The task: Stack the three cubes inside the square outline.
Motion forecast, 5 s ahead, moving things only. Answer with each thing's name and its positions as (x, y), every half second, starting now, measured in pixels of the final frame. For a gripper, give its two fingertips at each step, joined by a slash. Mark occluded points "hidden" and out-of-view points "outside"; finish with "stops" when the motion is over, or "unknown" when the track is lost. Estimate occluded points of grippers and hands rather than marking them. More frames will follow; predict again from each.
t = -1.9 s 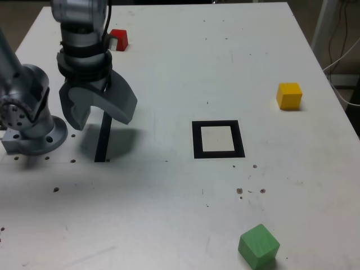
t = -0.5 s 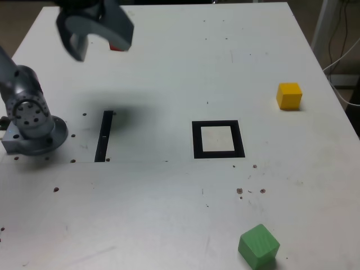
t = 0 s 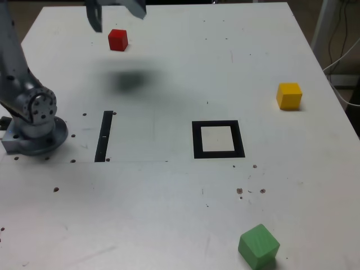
red cube: (118, 40) (118, 40) (118, 40) (118, 40) (118, 39) (112, 41) (111, 42) (117, 41) (116, 41) (114, 40) (112, 39)
gripper: (144, 27)/(102, 25) (131, 30)/(93, 29) (130, 36)/(94, 34) (127, 41)/(94, 40) (127, 47)/(96, 46) (127, 54)/(101, 53) (121, 54)/(104, 53) (123, 41)/(115, 41) (131, 41)/(118, 42) (145, 34)/(111, 39) (138, 40)/(104, 46)

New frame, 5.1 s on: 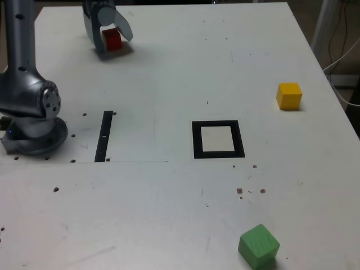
red cube: (111, 39) (111, 39) (111, 39) (111, 40) (110, 40) (109, 41) (112, 35) (127, 36) (152, 53) (185, 78) (212, 111)
gripper: (137, 42)/(103, 47) (132, 38)/(99, 45) (123, 41)/(100, 46) (119, 42)/(100, 46) (117, 41)/(102, 44) (114, 42)/(104, 44) (112, 38)/(108, 39) (118, 31)/(116, 31) (153, 52)/(151, 53) (182, 78)/(179, 78) (212, 116)/(209, 116)

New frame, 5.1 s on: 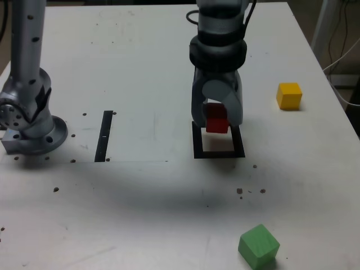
red cube: (217, 118) (215, 122) (212, 124) (216, 126) (218, 130) stops
gripper: (213, 120)/(210, 120) (214, 125)/(210, 124) (218, 127)/(204, 126) (238, 131)/(207, 129) (251, 131)/(205, 128) (245, 106)/(195, 104) (274, 73)/(222, 70) (307, 59)/(255, 57) (316, 65)/(265, 62) (316, 87)/(269, 82) (303, 100)/(267, 95)

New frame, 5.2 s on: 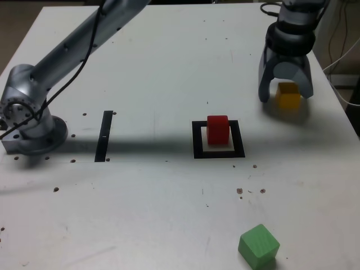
yellow cube: (289, 96) (283, 91) (277, 85) (253, 82) (225, 90) (216, 102) (217, 109) (218, 111) stops
gripper: (294, 100)/(271, 97) (291, 100)/(280, 99) (284, 95)/(277, 94) (255, 83)/(247, 82) (225, 92)/(217, 91) (216, 108)/(208, 107) (221, 114)/(212, 114) (229, 117)/(212, 116) (247, 120)/(209, 116) (255, 119)/(205, 114) (245, 110)/(192, 105)

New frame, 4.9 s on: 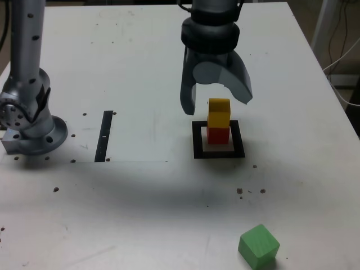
gripper: (246, 112)/(194, 106) (255, 122)/(197, 116) (265, 156)/(200, 145) (280, 197)/(207, 180) (260, 213)/(184, 204) (285, 247)/(210, 237) (282, 257)/(214, 244) (288, 263)/(225, 249) (290, 260)/(236, 248) (280, 256)/(239, 248) (269, 255)/(240, 249)

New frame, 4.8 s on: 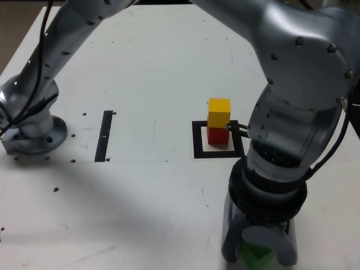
green cube: (257, 249) (256, 249) (251, 236) (241, 190) (220, 141) (197, 110) (200, 89) (209, 86) (215, 90) (217, 91) (219, 93)
gripper: (273, 256)/(240, 249) (267, 254)/(241, 248) (260, 244)/(236, 239) (255, 198)/(231, 193) (233, 149)/(211, 143) (208, 118)/(187, 111) (211, 93)/(191, 86) (218, 96)/(200, 89) (226, 100)/(208, 92) (229, 99)/(209, 91) (237, 105)/(208, 94)

